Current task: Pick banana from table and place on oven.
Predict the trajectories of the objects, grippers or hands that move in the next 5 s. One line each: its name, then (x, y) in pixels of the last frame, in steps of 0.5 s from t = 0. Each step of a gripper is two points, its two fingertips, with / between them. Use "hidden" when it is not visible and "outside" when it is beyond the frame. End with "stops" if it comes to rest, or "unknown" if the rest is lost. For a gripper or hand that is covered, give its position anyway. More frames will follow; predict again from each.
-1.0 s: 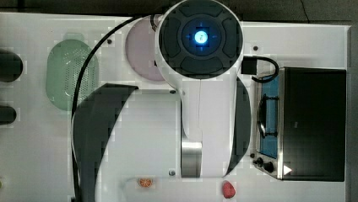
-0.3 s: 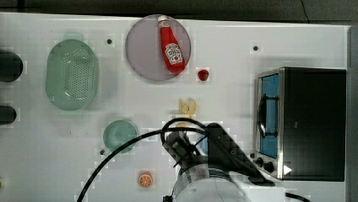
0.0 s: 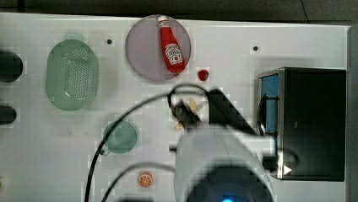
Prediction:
peeled toy banana: (186, 114) (186, 114) (186, 114) (186, 114) (186, 114) hidden hidden hidden (225, 95) hidden (313, 136)
gripper: (213, 146)/(187, 114) (197, 131)/(179, 108) (196, 131)/(180, 112) (198, 133)/(184, 115) (187, 127)/(178, 116) (187, 122)/(181, 115) (192, 123)/(186, 115) (202, 114)/(193, 101) (239, 104)/(230, 92) (309, 116)/(302, 108) (341, 149)/(331, 137)

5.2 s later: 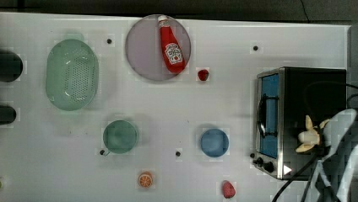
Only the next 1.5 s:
gripper: (345, 150)/(328, 131) (332, 129)/(308, 108) (284, 133)/(258, 104) (234, 137)/(203, 97)

